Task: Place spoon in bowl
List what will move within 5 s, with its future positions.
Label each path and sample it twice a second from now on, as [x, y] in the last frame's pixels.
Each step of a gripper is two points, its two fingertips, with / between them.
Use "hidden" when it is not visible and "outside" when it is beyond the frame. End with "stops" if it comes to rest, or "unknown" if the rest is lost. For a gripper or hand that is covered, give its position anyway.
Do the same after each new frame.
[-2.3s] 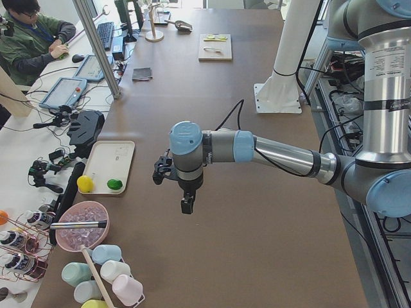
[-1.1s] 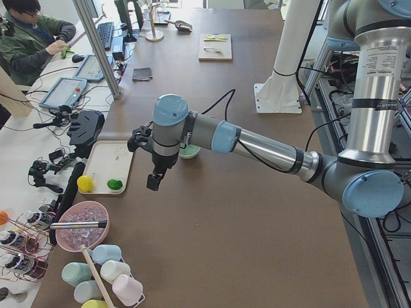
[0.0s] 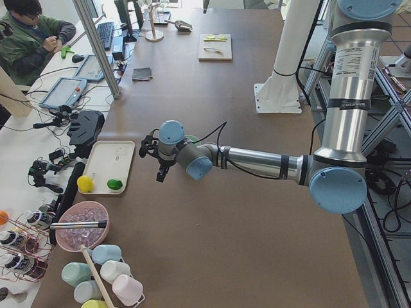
light green bowl: [187, 147] hidden hidden hidden hidden hidden hidden [203, 93] stops
robot's left gripper: [162, 179]/[169, 161] [176, 167]/[181, 151] [182, 163]/[186, 151] [184, 151]/[184, 151] [186, 120]/[186, 119] [199, 103]/[199, 102] [201, 102]/[201, 100] [188, 105]/[190, 93] [166, 146]/[173, 129] [158, 172]/[168, 154] [159, 175]/[169, 157]
robot's right gripper: [203, 12]/[204, 7] [203, 20]/[205, 15] [204, 21]/[205, 15] [204, 21]/[205, 15] [204, 21]/[205, 15] [204, 21]/[205, 16] [204, 21]/[205, 16] [204, 21]/[205, 16] [205, 28]/[207, 23] [207, 42]/[209, 37] [205, 47]/[208, 43]

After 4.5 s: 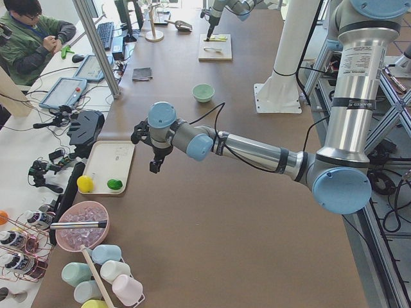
white spoon: [213, 49] [213, 49] [213, 49] [212, 52] [209, 64] [207, 76] [204, 86] [202, 89] stops
robot's left gripper: [158, 173]/[168, 155] [159, 175]/[169, 157] [160, 175]/[170, 157] [160, 175]/[170, 157] [160, 175]/[170, 157] [160, 175]/[170, 157] [161, 176]/[171, 157] [161, 176]/[171, 158] [159, 180]/[170, 162] [169, 207]/[180, 186] [185, 223]/[193, 200]
robot's right gripper: [206, 43]/[209, 38] [205, 47]/[208, 43] [207, 48]/[208, 46] [207, 48]/[208, 47] [202, 55]/[203, 55] [199, 73]/[201, 73] [198, 82]/[200, 81] [197, 74]/[204, 69] [197, 44]/[200, 36] [198, 14]/[197, 7] outside

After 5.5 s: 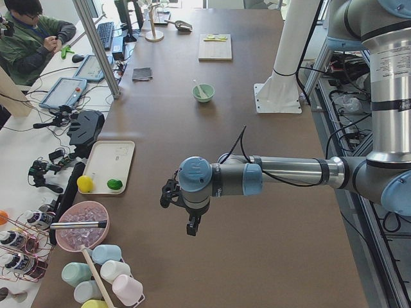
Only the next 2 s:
robot's left gripper: [195, 230]/[202, 206] [198, 234]/[204, 209] [199, 242]/[205, 218] stops

